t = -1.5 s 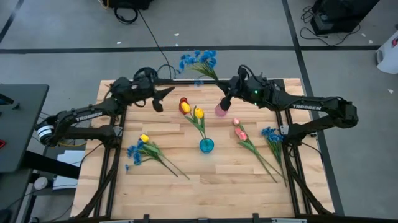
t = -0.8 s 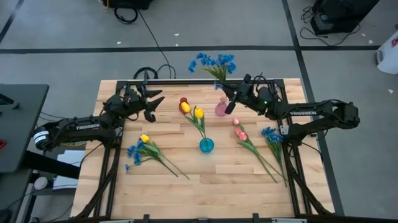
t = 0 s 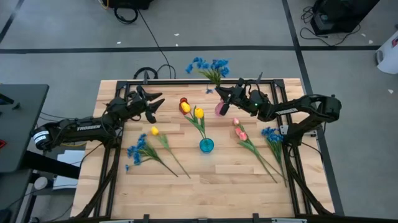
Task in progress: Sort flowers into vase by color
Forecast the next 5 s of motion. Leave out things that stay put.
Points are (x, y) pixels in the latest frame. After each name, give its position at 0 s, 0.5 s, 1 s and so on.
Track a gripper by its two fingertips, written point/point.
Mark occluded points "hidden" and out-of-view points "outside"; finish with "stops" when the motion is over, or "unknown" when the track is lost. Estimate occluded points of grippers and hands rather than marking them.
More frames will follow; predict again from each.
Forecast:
blue flower bunch: (211, 72) (214, 78) (216, 84) (219, 89) (221, 92) stops
robot's left gripper: (162, 94)/(165, 99) (162, 94)/(165, 99) (163, 94)/(165, 99) (163, 96)/(166, 101) (166, 101)/(167, 107) (167, 104)/(167, 110) stops
robot's right gripper: (215, 88)/(216, 87) (219, 91)/(220, 90) (218, 93)/(220, 90) (222, 100)/(226, 93) (232, 109)/(237, 102) (255, 139)/(263, 136) (266, 159)/(274, 154) (275, 168)/(282, 164) (280, 169)/(284, 167) (281, 170)/(285, 169) (280, 173)/(281, 172)

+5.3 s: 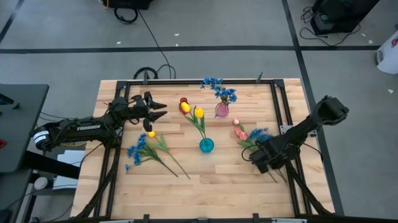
blue flower bunch: (221, 92) (221, 92) (221, 92) (221, 92) (221, 92) (221, 92) (221, 92) (219, 92) (218, 91) (216, 91) (213, 90)
blue flower bunch: (267, 146) (258, 122) (256, 105) (250, 101) (251, 100) (250, 96) (253, 85) (251, 85) (248, 84) (240, 83) (226, 82)
robot's right gripper: (278, 168)/(279, 168) (260, 146)/(261, 146) (251, 126)/(251, 126) (239, 117)/(239, 116) (234, 105)/(234, 105) (237, 104)/(237, 103) (238, 94)/(238, 93) (235, 92)/(235, 92) (229, 95)/(229, 95) (225, 96)/(226, 95) (220, 99)/(220, 98)

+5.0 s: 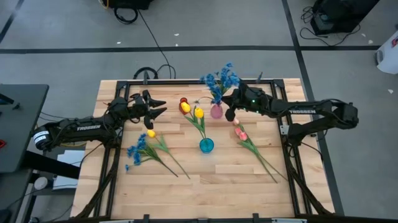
blue flower bunch: (226, 82) (219, 85) (222, 87) (224, 87) (226, 89) (227, 91) (228, 91) (226, 92) (224, 91) stops
robot's left gripper: (166, 103)/(167, 108) (166, 103)/(167, 108) (166, 103)/(167, 108) (166, 103)/(167, 109) (167, 104)/(167, 109) (167, 104)/(167, 109) (166, 103)/(167, 109) (166, 103)/(167, 109) (166, 103)/(167, 109) (166, 103)/(167, 109) (169, 115)/(168, 121)
robot's right gripper: (220, 99)/(220, 98) (216, 102)/(216, 102) (216, 103)/(217, 101) (216, 103)/(218, 98) (217, 100)/(220, 96) (218, 98)/(219, 97) (219, 99)/(219, 98) (218, 102)/(219, 101) (218, 103)/(219, 101) (226, 103)/(230, 96) (228, 120)/(232, 113)

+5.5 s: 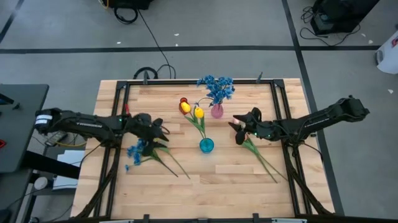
yellow tulip: (164, 148) (164, 148) (164, 150) (166, 150) (169, 153) (177, 155) (176, 155) (175, 155) (174, 155) (174, 155) (181, 137)
robot's left gripper: (168, 142)/(167, 148) (172, 150)/(170, 156) (171, 153)/(170, 155) (171, 152)/(171, 153) (176, 155)/(176, 155) (184, 156)/(184, 156) (187, 152)/(187, 153) (185, 156)/(185, 156) (188, 156)/(188, 156) (189, 154)/(189, 156) (189, 156)/(187, 161)
robot's right gripper: (228, 122)/(233, 116) (229, 122)/(233, 116) (229, 122)/(234, 116) (229, 122)/(234, 116) (227, 128)/(230, 122) (223, 145)/(224, 138) (213, 154)/(215, 145) (208, 159)/(210, 150) (206, 163)/(207, 157) (207, 157)/(207, 156) (213, 147)/(213, 147)

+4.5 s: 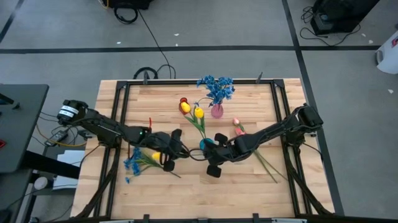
yellow tulip: (174, 155) (181, 137) (174, 126) (170, 126) (169, 124) (166, 132) (169, 136) (174, 138) (183, 140) (184, 140) (184, 134)
robot's left gripper: (189, 154)/(189, 156) (189, 156)/(187, 161) (186, 145)/(186, 150) (182, 135)/(182, 141) (184, 134)/(184, 140) (182, 131)/(182, 136) (185, 135)/(185, 137) (191, 140)/(191, 141) (196, 146)/(196, 147) (197, 146)/(197, 147) (198, 143)/(197, 145)
robot's right gripper: (207, 157)/(207, 156) (213, 147)/(213, 147) (205, 140)/(205, 140) (200, 144)/(201, 144) (199, 144)/(200, 143) (196, 147)/(196, 146) (198, 155)/(200, 148) (209, 158)/(212, 147) (196, 154)/(199, 144) (193, 149)/(194, 145) (192, 143)/(192, 143)

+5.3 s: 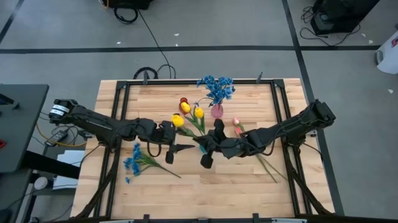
yellow tulip: (186, 129) (201, 124) (216, 119) (227, 118) (229, 124) (236, 124) (235, 124) (234, 125) (234, 127) (238, 128) (243, 129)
robot's left gripper: (196, 137)/(194, 146) (186, 133)/(186, 143) (173, 137)/(173, 146) (170, 129)/(171, 139) (169, 122)/(171, 130) (170, 122)/(172, 131) (171, 126)/(172, 135) (175, 133)/(175, 142) (177, 134)/(177, 143) (177, 134)/(177, 143) (180, 136)/(180, 145)
robot's right gripper: (194, 138)/(194, 137) (204, 131)/(204, 131) (213, 128)/(213, 127) (220, 127)/(221, 126) (220, 131)/(220, 131) (224, 131)/(224, 131) (224, 132)/(224, 131) (224, 133)/(224, 133) (224, 135)/(224, 134) (224, 137)/(224, 136) (232, 137)/(232, 136)

